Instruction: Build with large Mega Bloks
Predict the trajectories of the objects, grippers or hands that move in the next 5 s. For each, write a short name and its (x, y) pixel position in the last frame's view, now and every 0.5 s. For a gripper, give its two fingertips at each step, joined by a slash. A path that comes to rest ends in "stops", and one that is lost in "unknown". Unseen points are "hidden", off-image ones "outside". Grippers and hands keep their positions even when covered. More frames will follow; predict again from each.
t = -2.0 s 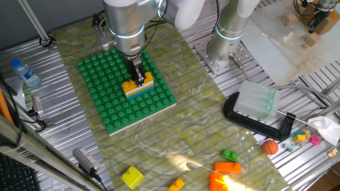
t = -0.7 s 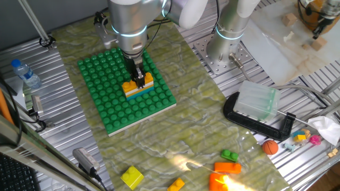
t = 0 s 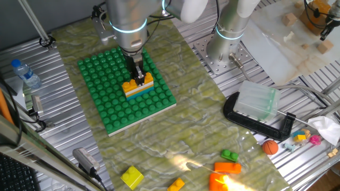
gripper: (140, 85)/(135, 76) (140, 79)/(140, 79) (142, 77)/(142, 77) (141, 77)/(141, 77) (141, 77)/(141, 77) (140, 78)/(140, 78) (140, 77)/(140, 77) (136, 81)/(136, 81) (135, 90)/(135, 90) (139, 99)/(139, 99) (140, 109)/(140, 109)

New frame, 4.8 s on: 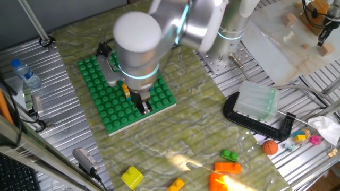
wooden cube: (326, 49) (326, 49) (326, 49) (326, 49) (326, 49) (326, 49) (327, 49) (328, 48) (330, 47) (333, 45) (334, 44)
gripper: (140, 108)/(140, 108) (140, 109)/(140, 109) (140, 109)/(140, 109) (141, 108)/(141, 108) (141, 108)/(141, 108) (140, 109)/(140, 109) (146, 112)/(146, 112) (147, 130)/(147, 130) (155, 127)/(155, 127) (150, 131)/(150, 131) (157, 148)/(157, 148)

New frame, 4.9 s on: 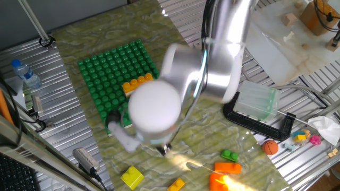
wooden cube: (333, 45) (336, 43) (338, 41) (339, 40) (339, 40) (339, 40) (339, 40) (339, 37) stops
gripper: (156, 144)/(156, 144) (164, 155)/(164, 155) (165, 157)/(165, 157) (167, 162)/(167, 162) (177, 177)/(173, 173) (180, 180)/(172, 172) (183, 182)/(173, 173) outside/(175, 179) outside/(174, 180) outside/(170, 181) (179, 190)/(168, 180)

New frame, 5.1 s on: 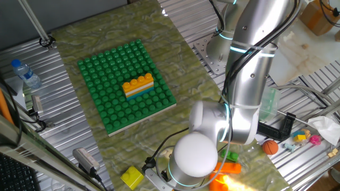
small yellow two-stud block: hidden hidden hidden (177, 186) (171, 178) (167, 171) (167, 170) (167, 170) (166, 164) (158, 135) (152, 114)
gripper: (180, 190)/(168, 180) outside/(168, 181) (176, 188)/(171, 182) (177, 186)/(172, 180) (171, 177)/(166, 171) (169, 173)/(164, 167) (169, 173)/(165, 166) (169, 174)/(165, 167) (167, 169)/(163, 162) (163, 136)/(159, 129) (153, 114)/(149, 107)

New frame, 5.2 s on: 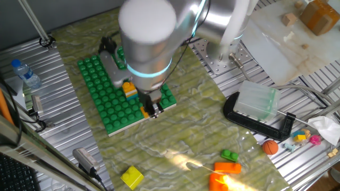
small yellow two-stud block: (149, 110) (147, 110) (147, 110) (143, 98) (139, 86) (135, 74) (136, 77) (137, 78) stops
gripper: (151, 113)/(147, 106) (148, 114)/(144, 108) (148, 114)/(144, 108) (146, 101)/(144, 94) (141, 81)/(138, 75) (135, 76)/(132, 71) (137, 79)/(134, 73) (136, 80)/(133, 75) (137, 82)/(134, 77) stops

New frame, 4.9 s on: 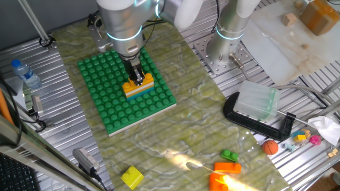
gripper: (137, 83)/(135, 78) (138, 84)/(135, 79) (138, 85)/(135, 80) (138, 86)/(135, 81) (140, 84)/(133, 75) (138, 78)/(127, 63) (139, 77)/(130, 65) (139, 72)/(137, 69) (137, 68)/(137, 68) (133, 69)/(133, 69) (132, 73)/(132, 73)

